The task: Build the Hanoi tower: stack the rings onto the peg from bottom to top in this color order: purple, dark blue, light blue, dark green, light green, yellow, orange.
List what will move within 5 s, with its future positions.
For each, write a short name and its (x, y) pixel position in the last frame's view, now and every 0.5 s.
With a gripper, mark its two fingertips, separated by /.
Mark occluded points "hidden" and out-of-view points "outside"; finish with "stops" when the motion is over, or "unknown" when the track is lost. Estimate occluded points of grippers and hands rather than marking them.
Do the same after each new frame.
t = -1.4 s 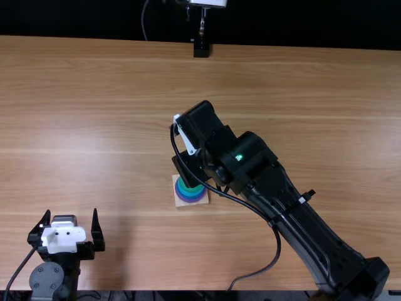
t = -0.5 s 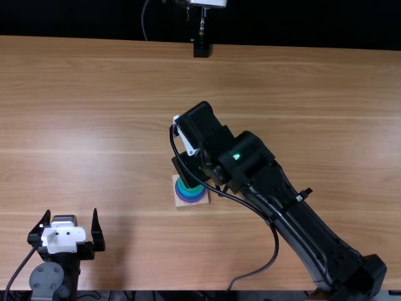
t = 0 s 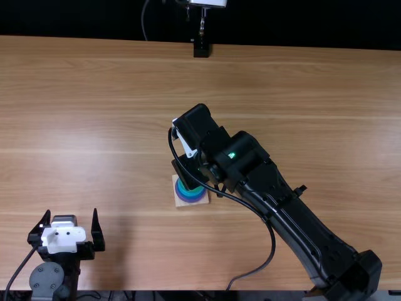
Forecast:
robot's right gripper: (178, 171)/(199, 158) (168, 180)/(197, 160) (147, 155)/(182, 133) (190, 122)/(228, 112) (248, 139)/(285, 134) (246, 164)/(281, 158) (244, 166)/(279, 161) (240, 175)/(274, 169) (238, 178)/(271, 172) (246, 177)/(262, 174) (240, 183)/(257, 178)

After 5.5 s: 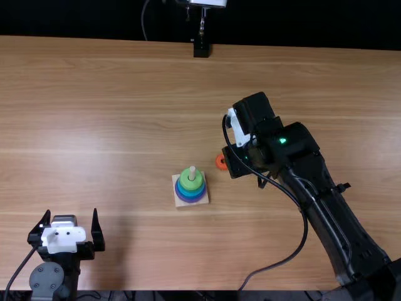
robot's right gripper: (226, 162)/(245, 155) (202, 165)/(220, 154) (185, 173)/(203, 161) (183, 173)/(201, 161) (183, 173)/(201, 161) (181, 174)/(199, 162) (187, 169)/(205, 158) stops

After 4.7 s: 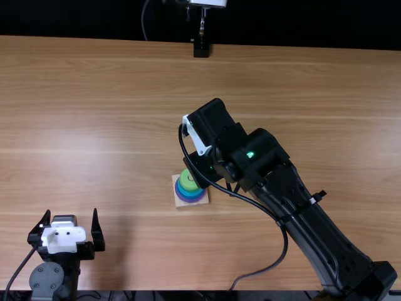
robot's right gripper: (189, 168)/(208, 156) (189, 168)/(207, 156) (184, 172)/(202, 160) (185, 176)/(203, 163) (184, 177)/(202, 165) (179, 172)/(199, 158) (177, 172)/(207, 152) (178, 124)/(215, 111) (200, 138)/(236, 132) (207, 157)/(241, 149) (207, 161)/(240, 153)

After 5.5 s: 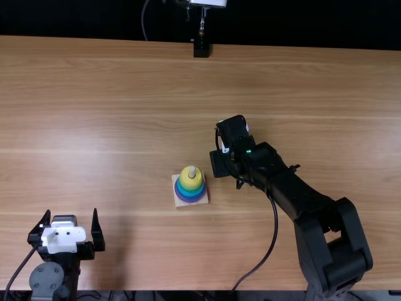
robot's right gripper: (214, 160)/(234, 156) (217, 161)/(232, 157) (222, 154)/(238, 150) (209, 157)/(226, 150) (191, 162)/(208, 154) (182, 169)/(199, 160) (182, 169)/(199, 160) (182, 169)/(199, 159) (182, 169)/(199, 160) (183, 172)/(200, 163) (179, 168)/(196, 159)

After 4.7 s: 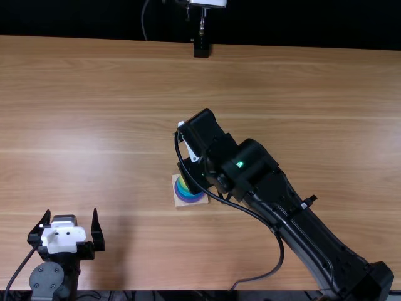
robot's right gripper: (183, 173)/(200, 163) (177, 167)/(194, 158) (180, 173)/(196, 163) (174, 173)/(200, 159) (166, 130)/(201, 114) (266, 124)/(309, 116) (290, 163)/(337, 155) (283, 201)/(326, 193) (287, 206)/(328, 203) (289, 209)/(331, 207) (289, 210)/(330, 208)

